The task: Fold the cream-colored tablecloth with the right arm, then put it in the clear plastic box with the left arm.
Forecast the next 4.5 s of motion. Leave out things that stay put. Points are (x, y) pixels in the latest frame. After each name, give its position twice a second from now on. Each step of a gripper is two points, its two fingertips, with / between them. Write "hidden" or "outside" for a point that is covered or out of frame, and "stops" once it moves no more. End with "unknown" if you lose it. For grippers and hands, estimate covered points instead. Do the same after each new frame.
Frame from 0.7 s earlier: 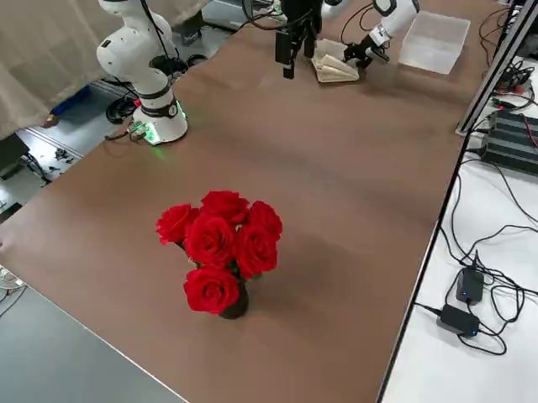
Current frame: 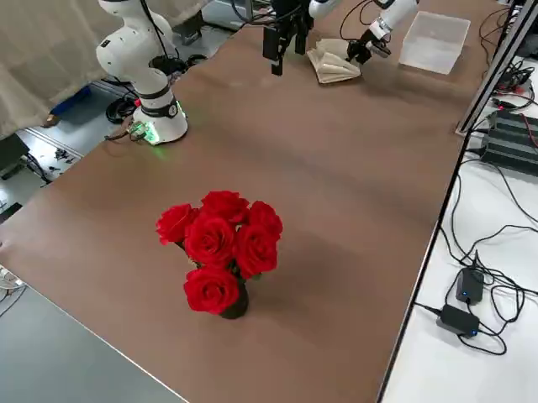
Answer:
cream-colored tablecloth: (334, 62) (357, 46) (381, 30) (405, 15) (422, 12) (428, 26) (434, 39) (437, 47) stops
robot's left gripper: (346, 62)/(348, 63) (366, 42)/(368, 44) (390, 14)/(393, 15) outside outside (438, 17)/(441, 18) (436, 13)/(452, 14) outside outside outside
robot's right gripper: (279, 73)/(299, 53) (275, 75)/(297, 56) (281, 85)/(302, 65) (282, 96)/(301, 77) (278, 92)/(298, 72) (274, 84)/(294, 65) stops

